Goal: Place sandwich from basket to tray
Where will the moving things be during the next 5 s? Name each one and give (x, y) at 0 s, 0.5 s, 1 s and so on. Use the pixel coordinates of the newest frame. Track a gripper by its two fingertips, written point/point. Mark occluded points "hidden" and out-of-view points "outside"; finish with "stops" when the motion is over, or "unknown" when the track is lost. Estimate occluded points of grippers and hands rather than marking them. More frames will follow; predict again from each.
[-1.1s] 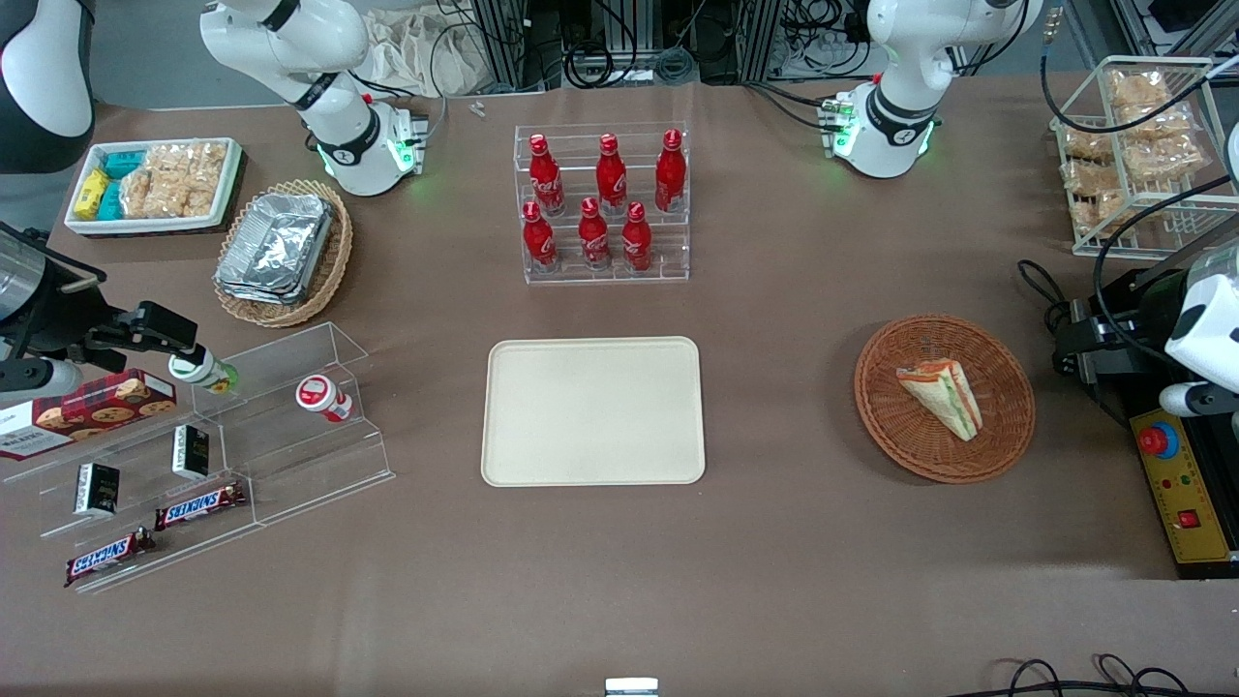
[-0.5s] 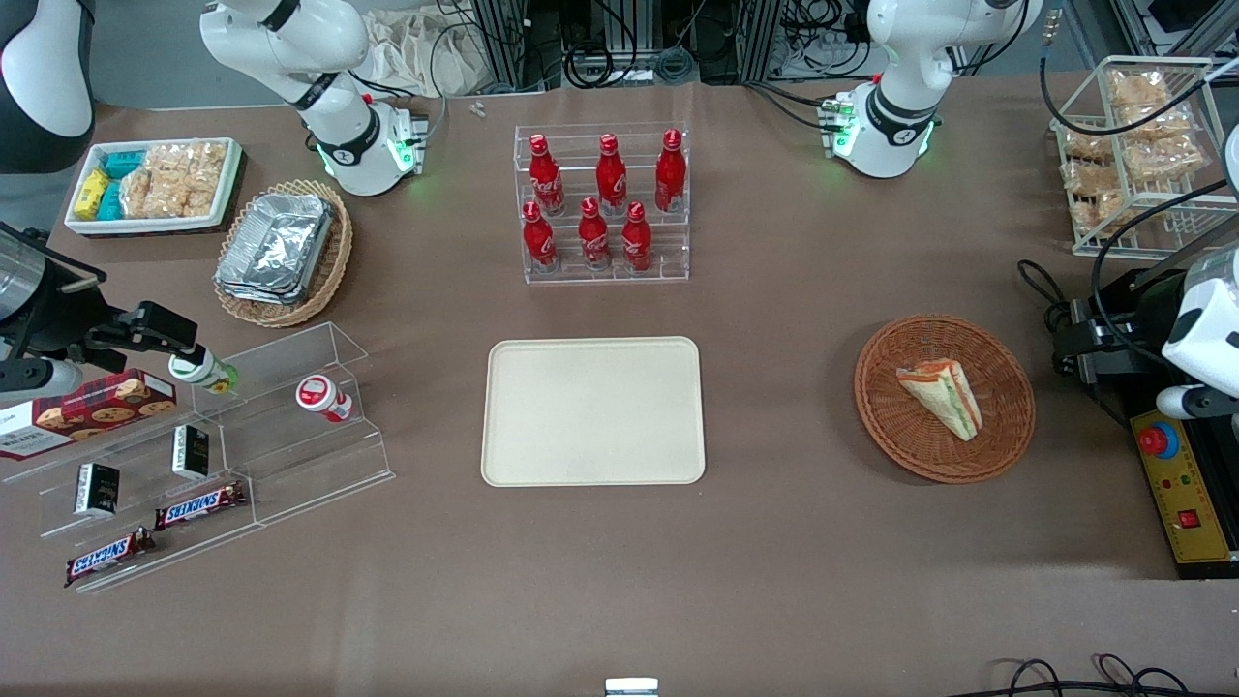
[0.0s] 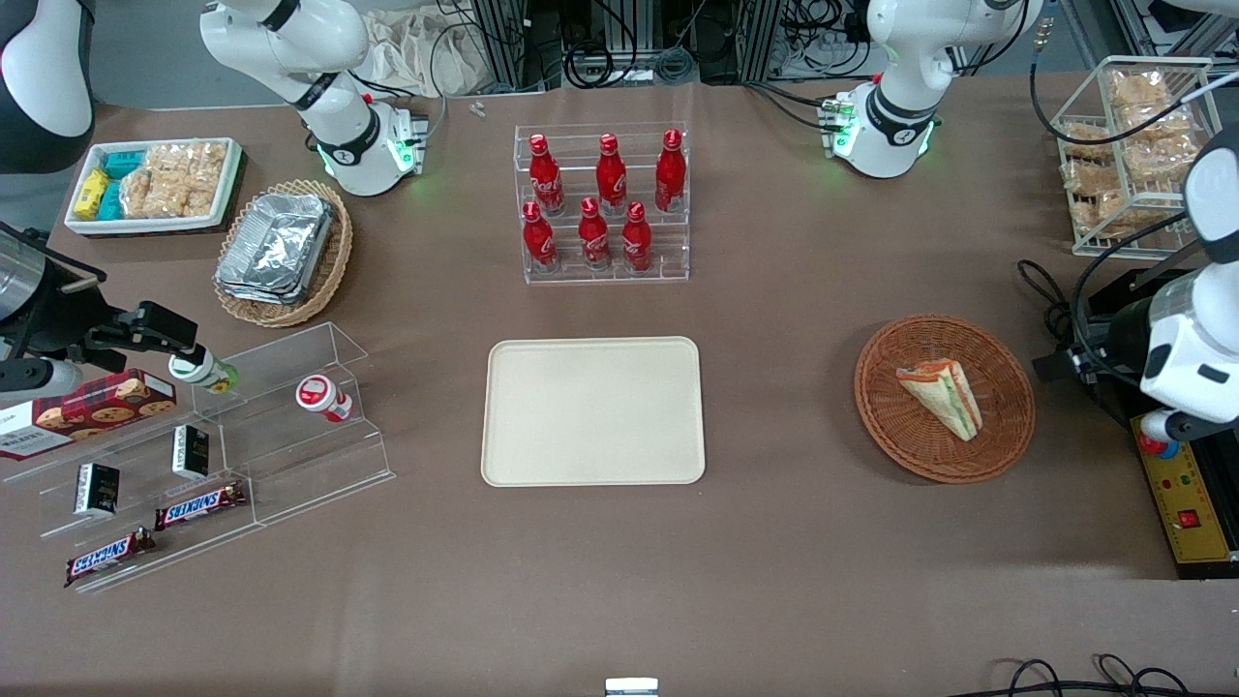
triangular sandwich: (943, 395) (943, 395) (943, 395) (943, 395) (943, 395) (943, 395) (943, 395) (944, 395) (964, 388) (954, 380) (883, 377)
gripper: (1040, 373)/(1108, 351) (995, 417)/(1040, 376) (952, 422)/(991, 383) (940, 412)/(977, 375) (930, 403)/(966, 368) (941, 401)/(975, 366) (937, 400)/(971, 365) (938, 395)/(956, 376) (952, 394)/(961, 384) (1026, 349)/(1034, 342) (981, 335)/(991, 330)

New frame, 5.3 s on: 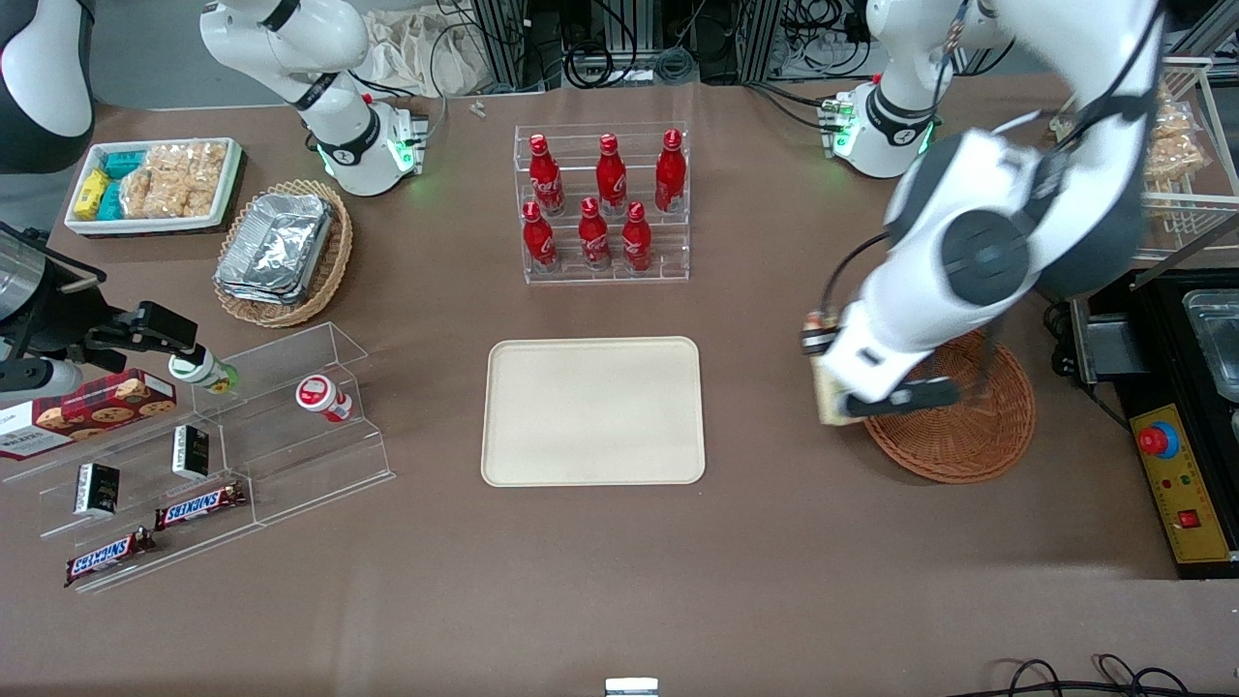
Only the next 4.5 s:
triangular sandwich: (834, 376) hidden hidden (674, 416) hidden (674, 416) stops
gripper: (826, 355)/(836, 354) (712, 388)/(722, 388) (677, 404)/(686, 404) (672, 403)/(680, 403) (659, 408)/(690, 404) (691, 438)/(748, 426) (825, 458)/(884, 430) (929, 430)/(989, 397) (1003, 383)/(1074, 360) (1057, 341)/(1131, 322)

